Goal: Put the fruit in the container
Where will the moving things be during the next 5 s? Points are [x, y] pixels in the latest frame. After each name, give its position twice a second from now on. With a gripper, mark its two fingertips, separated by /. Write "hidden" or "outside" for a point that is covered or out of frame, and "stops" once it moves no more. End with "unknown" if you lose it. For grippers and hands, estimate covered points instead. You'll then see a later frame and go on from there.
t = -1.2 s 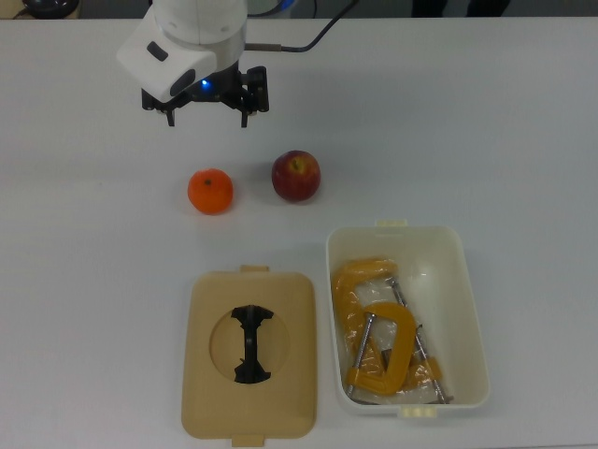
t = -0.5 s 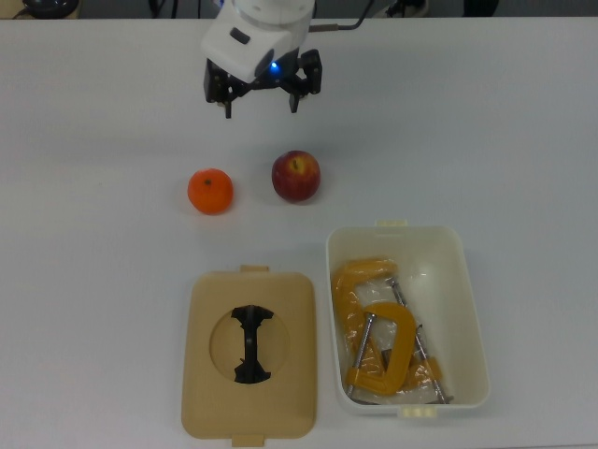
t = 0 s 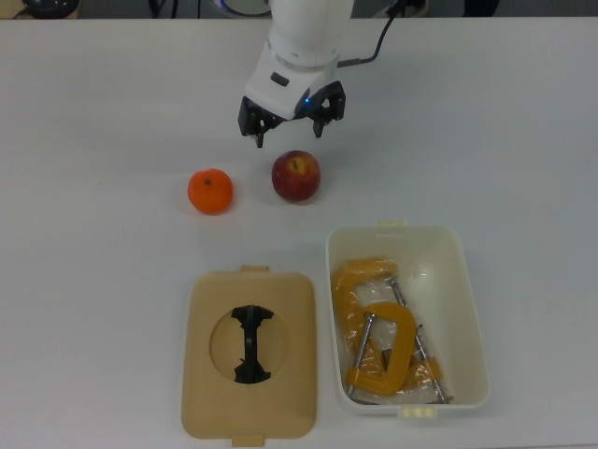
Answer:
red apple: [296, 176] [305, 175] [301, 178] [319, 187] [340, 199] [364, 255] [362, 283] stops
gripper: [261, 144]/[315, 134] [280, 175]/[330, 163] [281, 179]/[324, 168] [294, 188]/[342, 177] [311, 197]/[369, 188] [338, 233]/[404, 225] [293, 192]/[357, 189] [222, 166]/[282, 169] [194, 174]/[249, 174] [180, 182]/[232, 182] [182, 187]/[224, 185]

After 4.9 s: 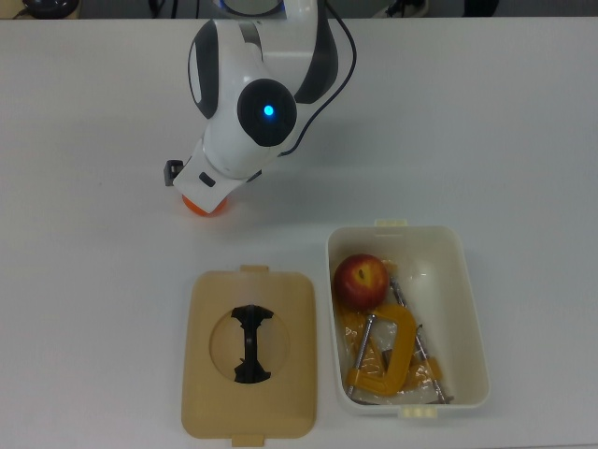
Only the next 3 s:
orange fruit: [205, 194] [218, 195] [307, 229] [360, 248] [356, 264] stops
gripper: [182, 186]/[224, 184] [193, 189]/[239, 189] [279, 227]/[331, 223] [326, 233]/[392, 227] [281, 150]/[345, 145] [220, 117]/[284, 112] unknown

